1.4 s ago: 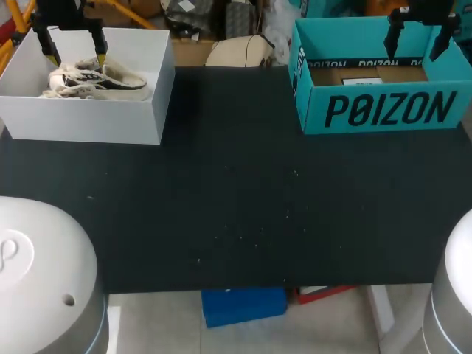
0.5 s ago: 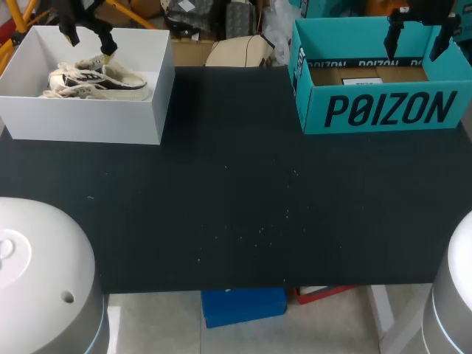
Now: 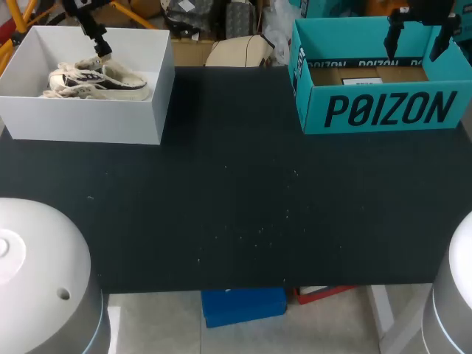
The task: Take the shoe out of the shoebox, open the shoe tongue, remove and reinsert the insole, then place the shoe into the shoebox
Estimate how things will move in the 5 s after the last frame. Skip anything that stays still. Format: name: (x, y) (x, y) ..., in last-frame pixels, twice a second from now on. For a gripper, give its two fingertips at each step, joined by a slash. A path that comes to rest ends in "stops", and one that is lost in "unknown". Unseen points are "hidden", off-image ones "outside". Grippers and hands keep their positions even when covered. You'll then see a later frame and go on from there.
black and white canvas shoe: (83, 105) (83, 105) (83, 105) (83, 105) (83, 105) (83, 105) (83, 105) (81, 91) (77, 52) (146, 65) (205, 97)
robot's left gripper: (91, 33)/(107, 58) (87, 45)/(85, 61) (81, 56)/(74, 74) (82, 72)/(77, 85) (90, 81)/(86, 91) (99, 93)/(95, 101) (101, 104)/(98, 109) (97, 93)/(96, 93) (94, 46)/(93, 47) (155, 30)/(154, 31) (222, 89)/(222, 90)

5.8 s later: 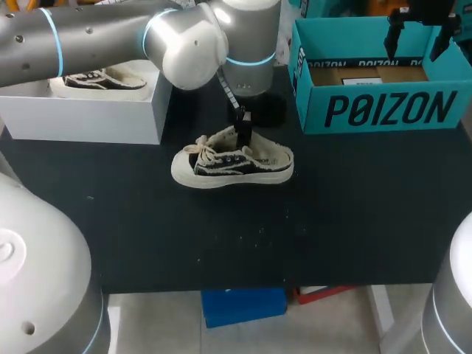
black and white canvas shoe: (232, 161) (232, 176) stops
robot's left gripper: (244, 152)/(244, 153) (244, 166)/(244, 167) (264, 145)/(259, 164) (238, 124)/(232, 155) (205, 135)/(200, 167) (196, 141)/(190, 174) (176, 150)/(175, 183) stops
robot's right gripper: (391, 60)/(429, 60) (391, 60)/(429, 60) (391, 60)/(429, 60) (391, 60)/(429, 60) (391, 60)/(429, 60) (391, 60)/(429, 60) (391, 60)/(429, 60) (391, 60)/(429, 60) (391, 60)/(429, 60) (384, 61)/(420, 59) (362, 84)/(391, 72)

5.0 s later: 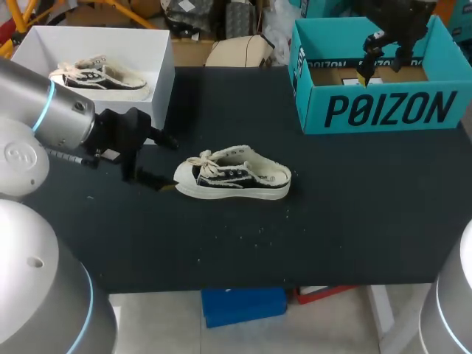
robot's right gripper: (362, 84)/(391, 72) (344, 95)/(358, 73) (343, 106)/(343, 79) (318, 153)/(322, 121) (297, 170)/(301, 138) (285, 182)/(290, 151) (281, 188)/(286, 158) (276, 191)/(281, 162) (270, 193)/(275, 165) (268, 194)/(274, 167) (268, 195)/(273, 170)

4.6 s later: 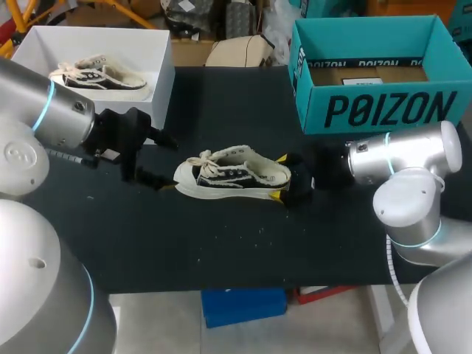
robot's left gripper: (178, 151)/(177, 184) (178, 151)/(176, 184) (183, 147)/(187, 180) (193, 149)/(204, 181) (198, 149)/(219, 173) (201, 155)/(233, 167) (210, 152)/(245, 164) (210, 152)/(246, 162) (212, 150)/(249, 160) (220, 156)/(254, 168) (216, 159)/(249, 173)

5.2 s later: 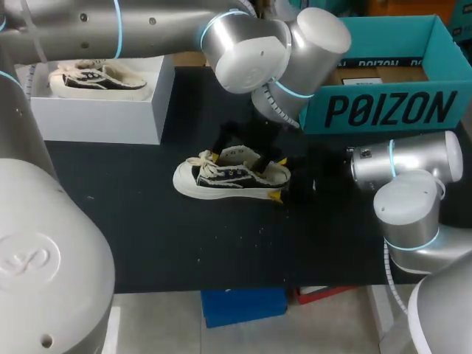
robot's left gripper: (216, 160)/(246, 173) (228, 164)/(239, 170) (235, 158)/(236, 158) (229, 153)/(230, 153) (212, 151)/(213, 151) (200, 154)/(201, 154) (185, 163)/(186, 163) (167, 170)/(185, 174) (152, 171)/(188, 178) (184, 145)/(207, 155) (228, 145)/(228, 145)

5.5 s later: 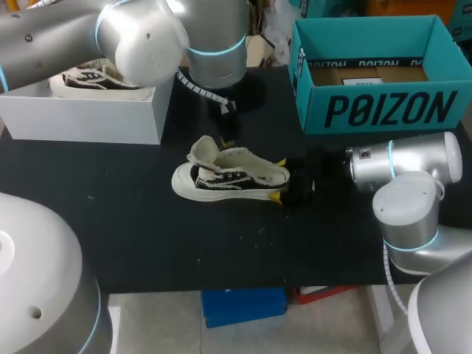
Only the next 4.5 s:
robot's left gripper: (230, 145)/(230, 145) (232, 147)/(232, 147) (239, 146)/(239, 146) (242, 149)/(242, 149) (245, 161)/(245, 161) (246, 172)/(246, 172) (246, 171)/(246, 171) (245, 177)/(245, 177) (246, 188)/(246, 188) (248, 193)/(248, 193)

